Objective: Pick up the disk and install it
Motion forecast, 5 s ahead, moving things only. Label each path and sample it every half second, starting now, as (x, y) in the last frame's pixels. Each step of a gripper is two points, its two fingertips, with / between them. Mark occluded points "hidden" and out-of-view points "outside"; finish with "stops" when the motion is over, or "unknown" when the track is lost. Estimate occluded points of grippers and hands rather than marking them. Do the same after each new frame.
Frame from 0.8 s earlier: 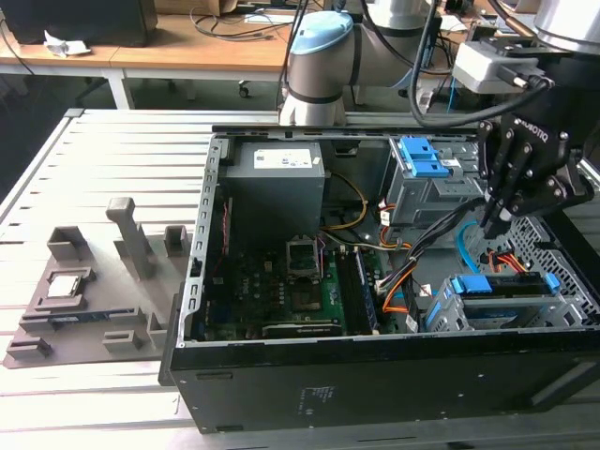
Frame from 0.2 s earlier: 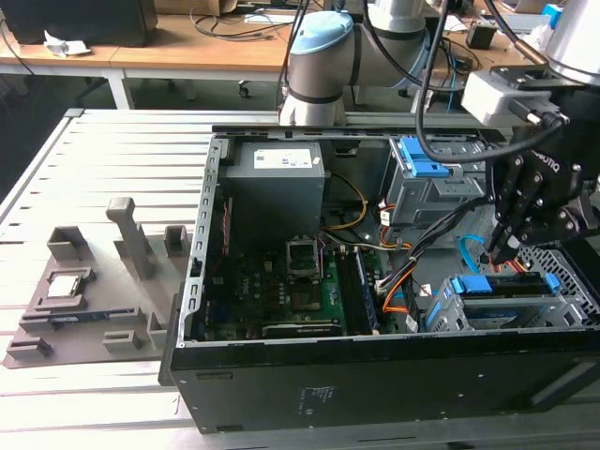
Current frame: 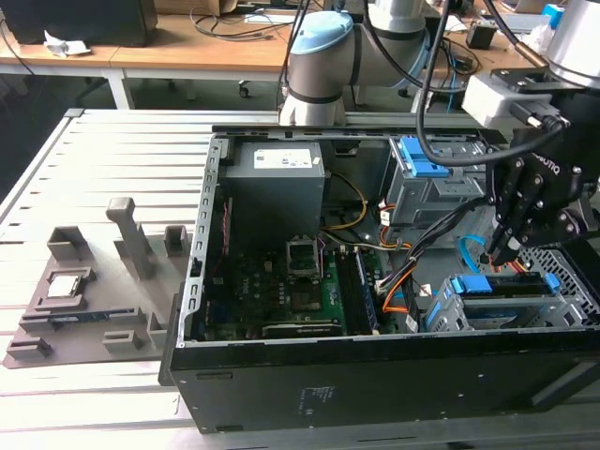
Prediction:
blue SATA cable: (470, 249) (473, 251) (478, 252) (481, 252) (481, 252) (481, 252) (481, 252) (481, 252) (483, 252) stops
gripper: (505, 249)/(508, 253) (508, 258)/(511, 262) (513, 262)/(517, 266) (517, 263)/(521, 268) (517, 264)/(520, 268) (514, 260)/(518, 264) (516, 264)/(519, 268) (514, 266)/(518, 270) (514, 266)/(518, 271) (519, 251)/(527, 261) (529, 232)/(529, 232)

